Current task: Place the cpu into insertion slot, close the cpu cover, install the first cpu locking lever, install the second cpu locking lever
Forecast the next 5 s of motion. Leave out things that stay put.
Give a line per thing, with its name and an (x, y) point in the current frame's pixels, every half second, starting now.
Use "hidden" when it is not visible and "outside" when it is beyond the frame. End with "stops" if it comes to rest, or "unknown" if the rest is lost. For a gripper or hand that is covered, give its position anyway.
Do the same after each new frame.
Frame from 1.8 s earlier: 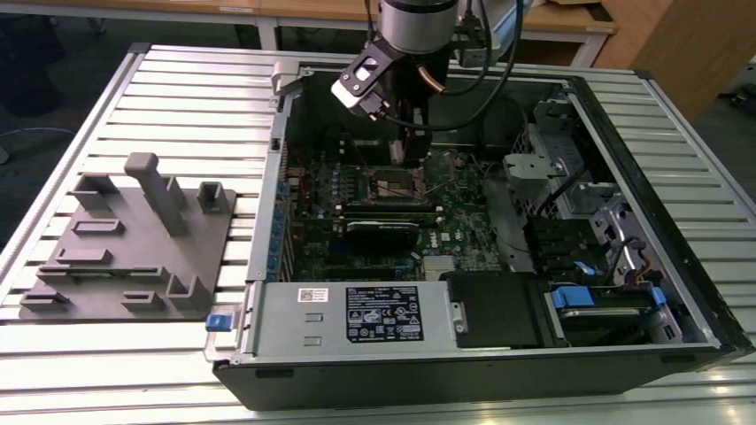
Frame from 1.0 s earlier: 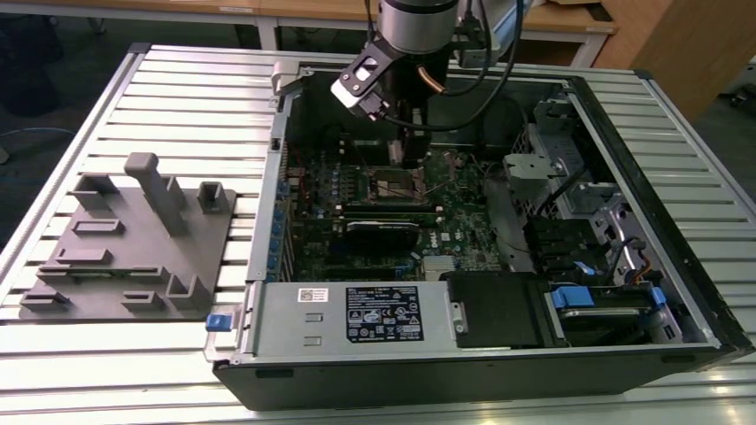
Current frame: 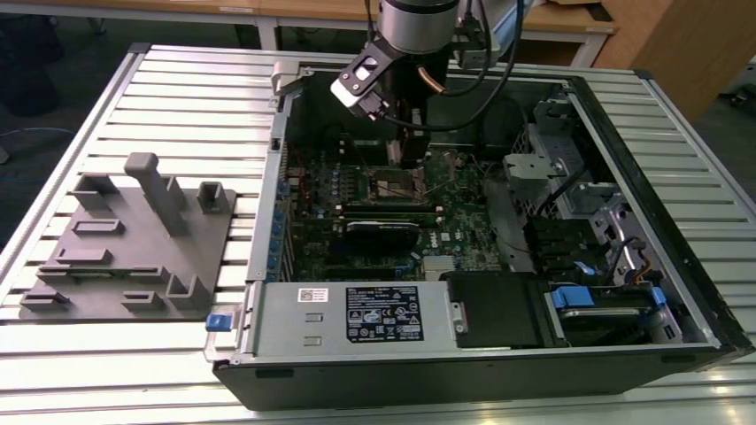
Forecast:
silver square cpu: (398, 151) (398, 152) (398, 152) (397, 152) (397, 153) (397, 155) (397, 155) (397, 157) (397, 161) stops

